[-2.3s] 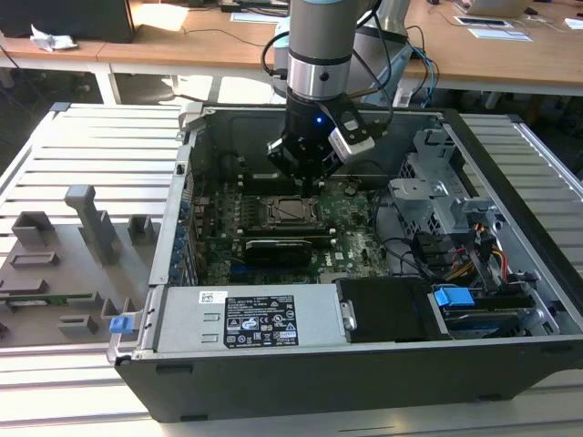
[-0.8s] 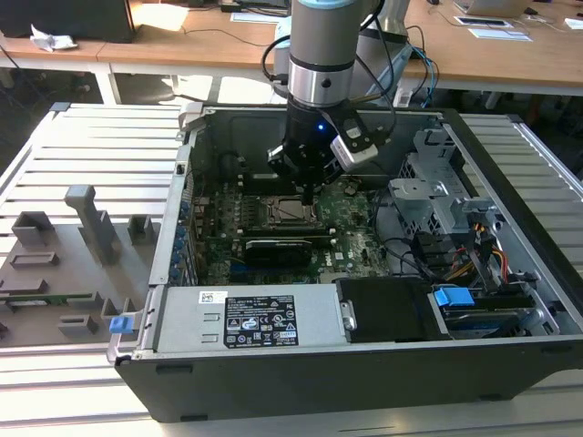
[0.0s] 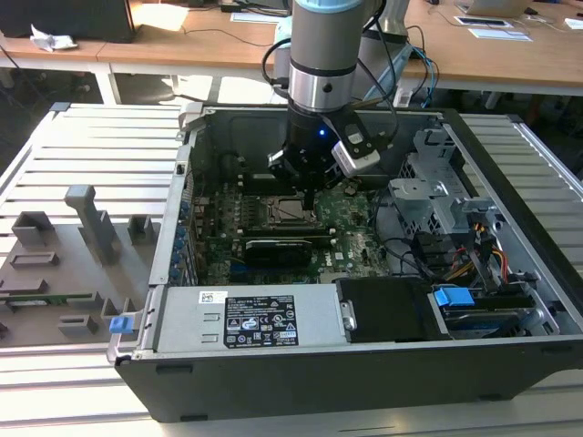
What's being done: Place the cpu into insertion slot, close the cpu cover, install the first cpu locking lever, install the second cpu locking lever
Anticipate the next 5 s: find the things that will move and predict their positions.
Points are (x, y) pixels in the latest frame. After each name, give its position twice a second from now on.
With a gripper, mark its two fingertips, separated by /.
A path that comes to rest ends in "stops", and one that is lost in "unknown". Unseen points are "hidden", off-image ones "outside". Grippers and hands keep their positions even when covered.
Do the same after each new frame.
metal CPU locking lever: (302, 208) (302, 208) (302, 208) (302, 208) (302, 208) (302, 209) (300, 210) (294, 214) (288, 218) (287, 221) (285, 224)
gripper: (308, 208)/(308, 208) (307, 203)/(307, 203) (306, 189)/(305, 189) (306, 189)/(305, 189) (306, 194)/(306, 194) (306, 203)/(306, 203) (303, 212)/(303, 212) (295, 217)/(294, 217) (273, 224)/(272, 224) (267, 227)/(266, 227) (267, 227)/(266, 227)

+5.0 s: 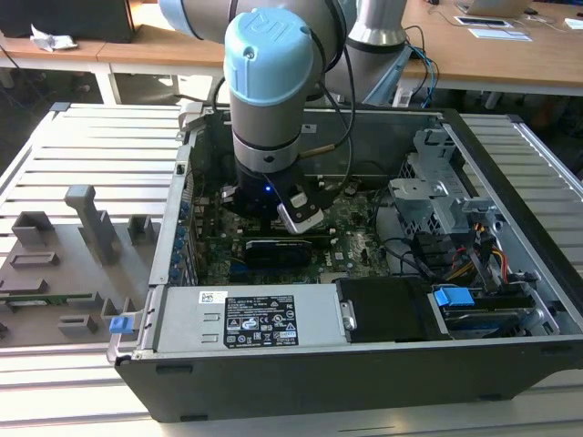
gripper: (267, 227)/(266, 227) (267, 225)/(266, 225) (267, 225)/(266, 225) (267, 225)/(266, 225) (267, 226)/(266, 226) (267, 226)/(266, 226) (267, 223)/(266, 223) (269, 218)/(269, 218) (275, 217)/(275, 217) (281, 223)/(281, 223) (287, 221)/(287, 221)

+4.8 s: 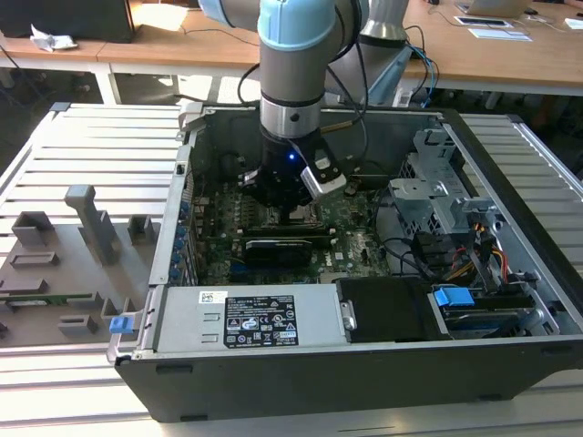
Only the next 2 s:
gripper: (285, 222)/(284, 222) (293, 215)/(292, 215) (294, 207)/(294, 207) (295, 196)/(295, 196) (296, 188)/(295, 188)

